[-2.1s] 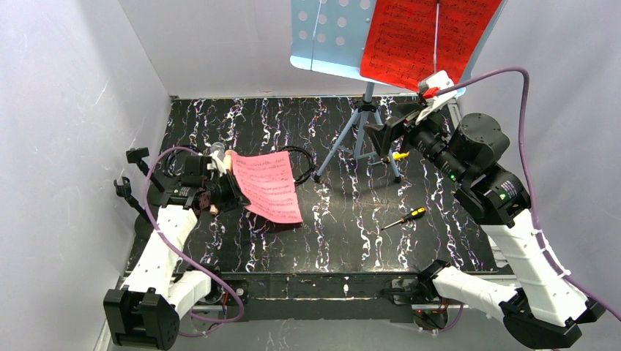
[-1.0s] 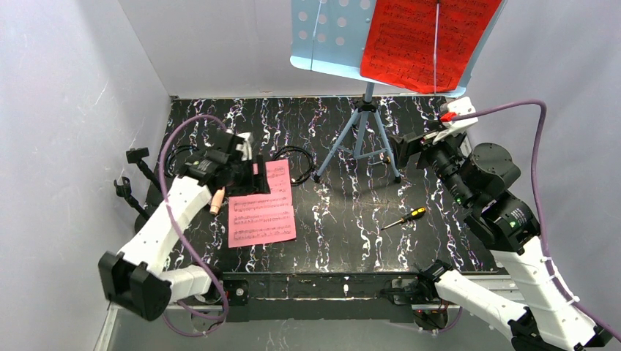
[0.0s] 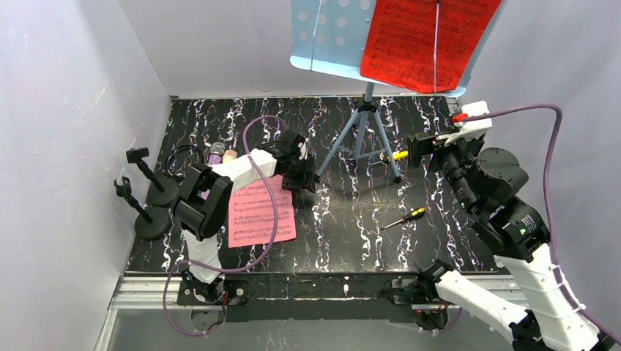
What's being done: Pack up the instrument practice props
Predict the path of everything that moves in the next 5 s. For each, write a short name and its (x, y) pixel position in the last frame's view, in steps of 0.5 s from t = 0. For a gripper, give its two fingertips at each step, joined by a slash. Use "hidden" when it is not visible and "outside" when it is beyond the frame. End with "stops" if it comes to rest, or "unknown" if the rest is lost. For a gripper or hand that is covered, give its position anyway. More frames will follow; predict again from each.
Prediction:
coiled black cable: (293, 165) (292, 156) (292, 132) stops
robot's left gripper: (301, 191)/(313, 191) (298, 171)/(310, 171) (289, 147)/(300, 146) (277, 142)/(293, 141) (256, 193)/(275, 190) (227, 195)/(251, 190) (225, 198)/(248, 192) (231, 191)/(253, 185) (239, 183)/(261, 176) (237, 150)/(258, 145) (261, 112)/(283, 113)
robot's right gripper: (406, 133)/(445, 126) (408, 133)/(447, 126) (408, 134)/(447, 127) (411, 138)/(449, 131) (402, 144)/(439, 136) (399, 146)/(435, 136) (397, 146)/(433, 136) (397, 145)/(433, 135) (398, 143)/(434, 134) (414, 118)/(455, 110) (402, 89)/(443, 85)

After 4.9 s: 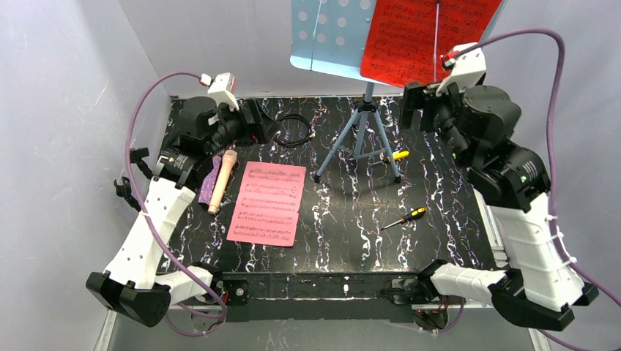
red sheet of music: (424, 41) (424, 41) (424, 41) (424, 41) (413, 37) (407, 34) (405, 32) (401, 35) (394, 37) (388, 37) (378, 39)
robot's left gripper: (256, 124)/(278, 124) (292, 86)/(312, 89) (329, 70)/(348, 75) (345, 67)/(364, 72) (350, 61)/(368, 66) (350, 58)/(368, 61) (358, 47)/(366, 48) (363, 52)/(363, 52) (361, 57)/(361, 57) (351, 53)/(351, 53) (331, 57)/(331, 57)
robot's right gripper: (400, 97)/(441, 91) (414, 73)/(455, 72) (410, 59)/(442, 57) (430, 48)/(461, 48) (421, 47)/(443, 46) (415, 49)/(430, 48) (414, 49)/(427, 48) (412, 44)/(426, 43) (417, 37)/(421, 37) (420, 39)/(422, 39) (422, 39)/(424, 39)

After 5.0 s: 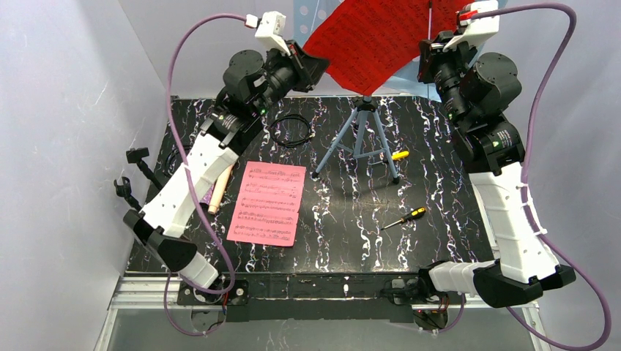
red sheet of music: (376, 40) (357, 44) (302, 90) (268, 125) (252, 153) (276, 165) (287, 143) (287, 124) (285, 159) (280, 181) (277, 189)
robot's left gripper: (326, 60)/(326, 60) (295, 79)/(295, 79) (247, 107)/(247, 107) (236, 143)/(236, 143) (234, 170)/(234, 170) (260, 171)/(260, 171) (272, 143)/(272, 143) (278, 140)/(278, 140) (274, 170)/(274, 170) (269, 193)/(269, 193) (263, 203)/(263, 203)
robot's right gripper: (422, 39)/(424, 39) (422, 40)/(423, 40) (417, 44)/(426, 43) (411, 51)/(437, 49) (422, 59)/(458, 54) (426, 76)/(471, 70) (444, 81)/(491, 77) (446, 83)/(493, 79) (442, 84)/(489, 80) stops

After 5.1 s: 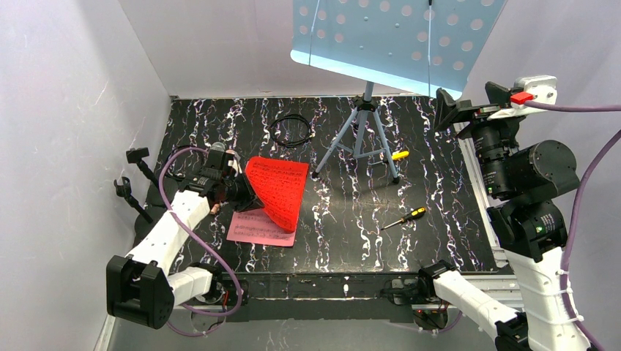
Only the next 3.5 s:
robot's left gripper: (262, 205)/(263, 205) (256, 215)/(261, 212) (248, 227)/(259, 221) (241, 236)/(257, 227) (220, 220)/(244, 207) (184, 222)/(212, 209) (142, 244)/(173, 232) (140, 247)/(174, 237)
robot's right gripper: (438, 86)/(485, 81) (438, 88)/(484, 83) (439, 91)/(485, 86) (443, 99)/(488, 97) (446, 134)/(490, 133) (439, 160)/(479, 159) (447, 172)/(485, 176) (449, 185)/(484, 193)

